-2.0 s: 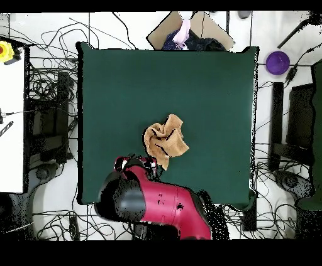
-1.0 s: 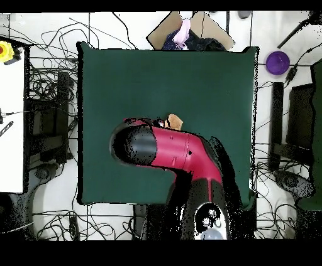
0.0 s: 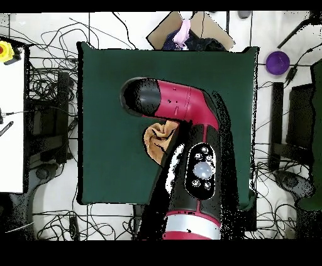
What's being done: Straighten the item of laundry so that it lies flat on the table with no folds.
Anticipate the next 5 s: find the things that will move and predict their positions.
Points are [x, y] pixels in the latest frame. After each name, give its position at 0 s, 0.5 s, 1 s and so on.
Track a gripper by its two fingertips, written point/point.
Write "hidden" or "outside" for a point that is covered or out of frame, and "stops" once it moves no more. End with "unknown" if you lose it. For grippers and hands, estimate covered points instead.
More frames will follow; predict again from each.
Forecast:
gripper: [152, 88]/[163, 89] [157, 87]/[167, 90] [160, 87]/[171, 90] [156, 89]/[167, 92] [147, 92]/[157, 93] [150, 94]/[161, 96] [153, 102]/[163, 104] [153, 105]/[163, 107] [147, 107]/[158, 109] [144, 108]/[154, 110] [147, 108]/[157, 110]

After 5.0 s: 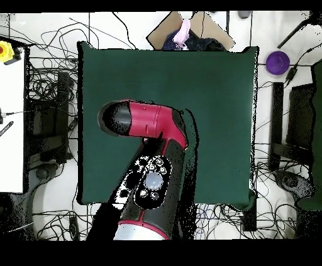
gripper: [147, 108]/[157, 109] [149, 112]/[159, 113] [153, 115]/[163, 117] [156, 113]/[166, 115] [153, 114]/[163, 115] [146, 109]/[155, 111] [141, 99]/[151, 101] [137, 101]/[147, 103] [133, 105]/[143, 106] [141, 111]/[150, 112] [140, 128]/[149, 130]

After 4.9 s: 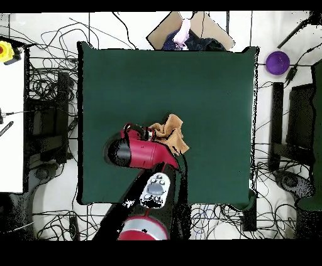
gripper: [142, 126]/[151, 128] [131, 147]/[139, 150] [136, 149]/[144, 152] [139, 147]/[147, 151] [137, 149]/[145, 153] [135, 147]/[144, 151] [142, 136]/[150, 140] [143, 124]/[152, 127] [147, 121]/[156, 125] stops

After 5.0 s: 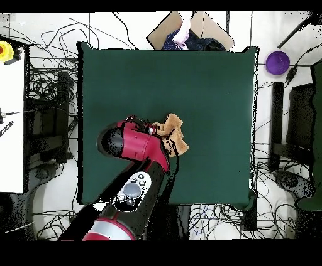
gripper: [146, 121]/[154, 125] [144, 122]/[153, 125] [146, 121]/[155, 125] [148, 121]/[156, 125] [151, 123]/[160, 127] [160, 124]/[168, 127] [160, 123]/[169, 127] [159, 122]/[168, 125] [156, 123]/[164, 126] [139, 128]/[147, 130] [137, 129]/[145, 131]

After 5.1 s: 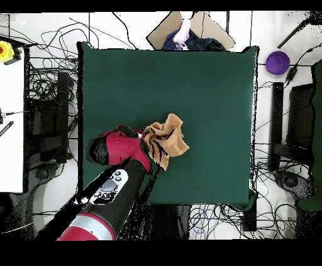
tan towel: [165, 140] [165, 140] [164, 140] [163, 140] [163, 140] [163, 140] [161, 139] [157, 136] [154, 133] [152, 132] [151, 131]
gripper: [138, 129]/[146, 131] [144, 128]/[152, 130] [147, 129]/[151, 130] [145, 129]/[145, 129] [145, 130]/[145, 130] [145, 129]/[145, 129] [143, 127]/[143, 127] [142, 118]/[142, 118] [139, 112]/[139, 112] [137, 110]/[137, 110] [136, 111]/[136, 111]

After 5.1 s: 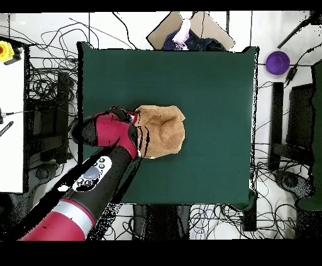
tan towel: [151, 131] [153, 130] [154, 128] [153, 127] [152, 126] [152, 125] [152, 125] [152, 125] [152, 124] [153, 123] [154, 122]
gripper: [136, 110]/[136, 110] [145, 106]/[145, 106] [159, 99]/[159, 99] [154, 95]/[154, 95] [145, 95]/[145, 95] [145, 96]/[145, 96] [144, 96]/[144, 96] [142, 96]/[142, 96] [141, 95]/[141, 95] [149, 88]/[149, 88] [158, 85]/[158, 85]

